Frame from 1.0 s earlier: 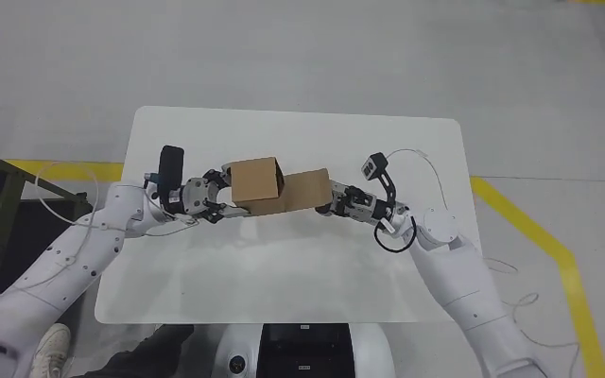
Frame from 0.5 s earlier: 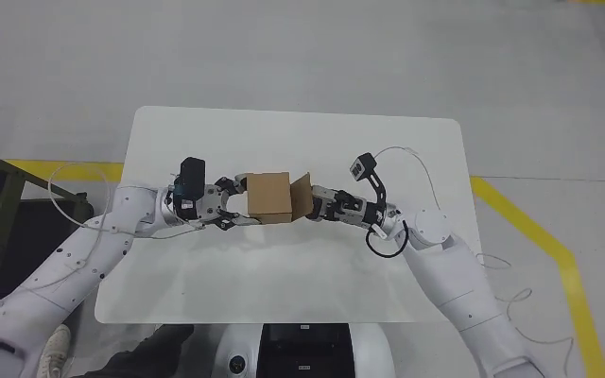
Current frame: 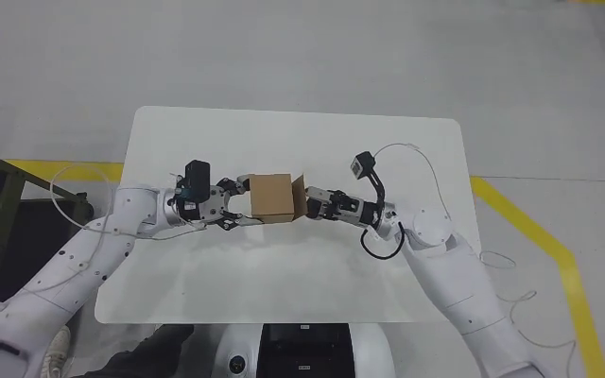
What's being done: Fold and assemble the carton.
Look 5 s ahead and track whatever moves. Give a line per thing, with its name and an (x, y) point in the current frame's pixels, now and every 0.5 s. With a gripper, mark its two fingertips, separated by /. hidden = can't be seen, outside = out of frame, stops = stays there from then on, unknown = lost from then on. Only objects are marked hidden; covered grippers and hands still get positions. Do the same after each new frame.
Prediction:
robot's right gripper: (309, 190)/(306, 205) (304, 194)/(304, 205) (300, 194)/(303, 203) (300, 190)/(302, 198) (304, 191)/(303, 199) (302, 190)/(302, 195) (298, 195)/(298, 200) (307, 185)/(305, 190) (304, 188)/(303, 193) (305, 188)/(304, 191) (298, 189)/(299, 191)

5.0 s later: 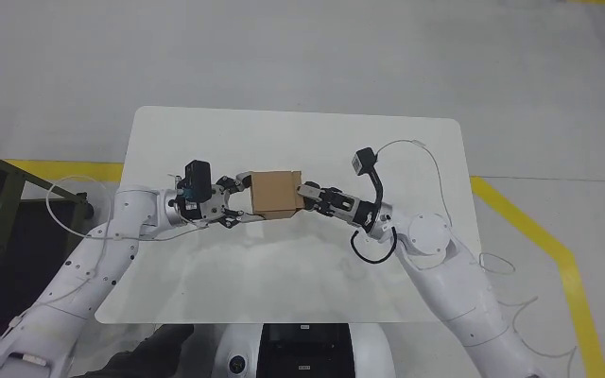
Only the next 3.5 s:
brown cardboard carton: (275, 195) (275, 196) (276, 196) (278, 198) (285, 202) (290, 202) stops
robot's left gripper: (260, 176)/(264, 220) (260, 176)/(265, 220) (262, 177)/(266, 221) (262, 178)/(267, 221) (271, 186)/(276, 226) (277, 184)/(283, 219) (274, 178)/(281, 221) (249, 152)/(261, 203)
robot's right gripper: (298, 189)/(299, 191) (296, 190)/(297, 194) (296, 190)/(297, 195) (304, 183)/(305, 190) (361, 167)/(348, 174) (375, 165)/(356, 170) (379, 163)/(359, 170) (379, 152)/(367, 167)

